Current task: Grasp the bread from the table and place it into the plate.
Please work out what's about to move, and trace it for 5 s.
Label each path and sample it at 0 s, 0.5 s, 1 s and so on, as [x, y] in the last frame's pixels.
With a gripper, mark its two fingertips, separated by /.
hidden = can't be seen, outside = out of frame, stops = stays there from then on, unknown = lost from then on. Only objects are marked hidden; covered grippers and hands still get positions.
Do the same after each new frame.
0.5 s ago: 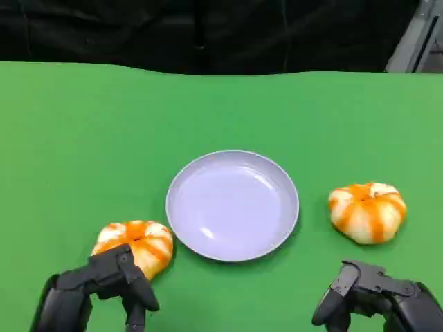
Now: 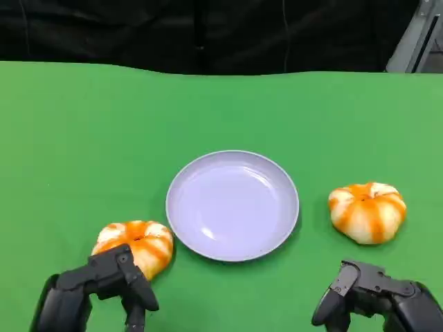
orange and white striped bread bun: [133, 251] [133, 252] [132, 253] [132, 254] [131, 237] [131, 220] [139, 203] [183, 185] [217, 192] [233, 215] [235, 228]
left gripper: [134, 330]/[155, 307] [141, 318]/[158, 275] [149, 306]/[162, 243] [156, 294]/[165, 212] [152, 273]/[160, 208] [148, 253]/[155, 204] [151, 234]/[161, 198] [189, 219]/[207, 182] [220, 227]/[239, 186] [228, 244]/[251, 179] [203, 257]/[231, 196]
right gripper: [335, 331]/[316, 322] [333, 331]/[313, 320] [330, 331]/[310, 318] [328, 331]/[307, 317] [328, 331]/[306, 317] [327, 331]/[305, 317] [327, 331]/[304, 317] [326, 331]/[303, 319] [323, 331]/[302, 323] stops

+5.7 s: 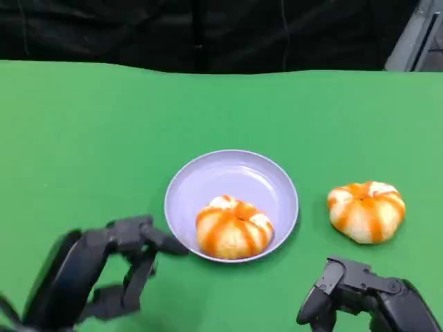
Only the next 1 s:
left gripper: [152, 266]/[186, 252] [148, 298]/[176, 277] [145, 329]/[166, 303]
right gripper: [321, 331]/[300, 321] [328, 331]/[307, 319] [336, 331]/[315, 316]

